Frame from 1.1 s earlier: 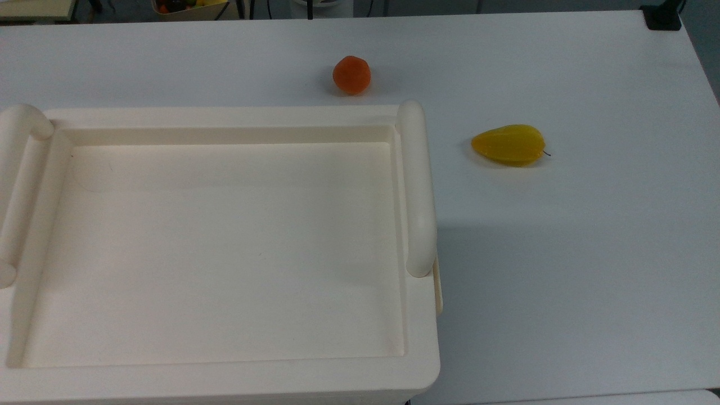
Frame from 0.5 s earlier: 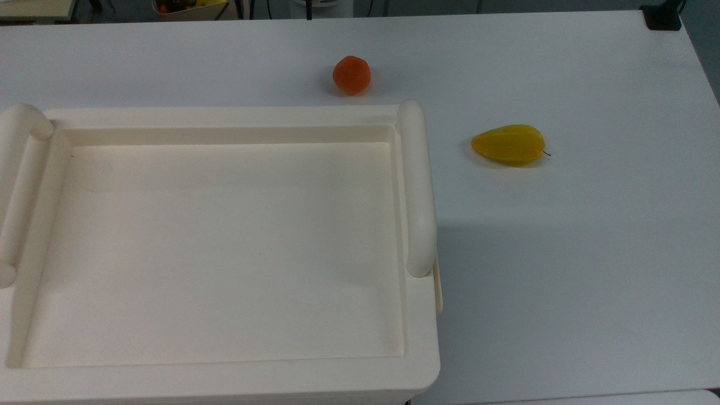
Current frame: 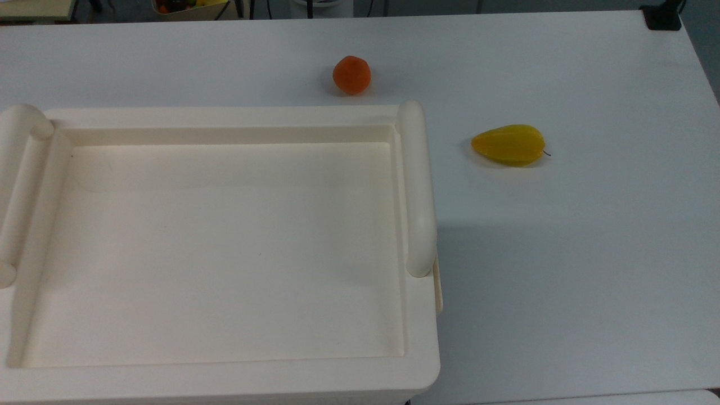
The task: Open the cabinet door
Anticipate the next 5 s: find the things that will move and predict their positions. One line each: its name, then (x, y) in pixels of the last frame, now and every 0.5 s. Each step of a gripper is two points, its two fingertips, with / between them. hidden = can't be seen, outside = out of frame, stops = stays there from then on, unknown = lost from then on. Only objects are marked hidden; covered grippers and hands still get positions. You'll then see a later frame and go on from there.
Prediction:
gripper: (249, 15)/(311, 16) (283, 41)/(351, 41) (302, 94)/(374, 98) (309, 141)/(378, 146) (324, 157)/(364, 160) (340, 160)/(372, 162) (348, 162)/(372, 163) (349, 163)/(361, 164) (349, 156)/(361, 157) (344, 134)/(358, 136) (317, 72)/(371, 79)

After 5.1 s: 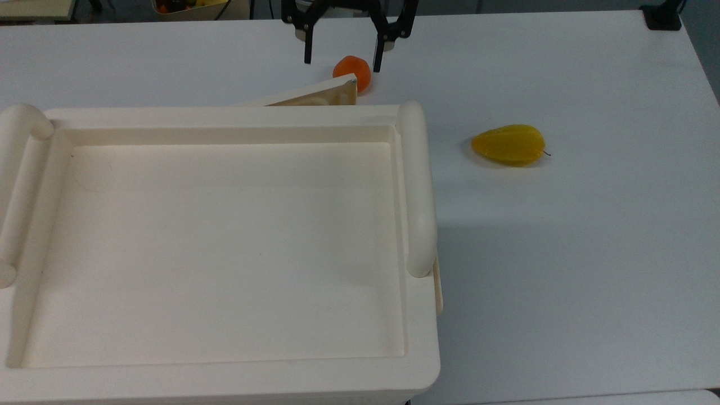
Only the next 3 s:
cream cabinet door: (245, 137) (242, 131) (238, 125) (226, 112) (201, 94) (176, 85) (160, 81)
gripper: (313, 63)/(373, 71) (308, 38)/(391, 45) (323, 83)/(406, 87) (306, 53)/(382, 62) (285, 3)/(357, 11) (287, 20)/(352, 23) (285, 21)/(346, 24)

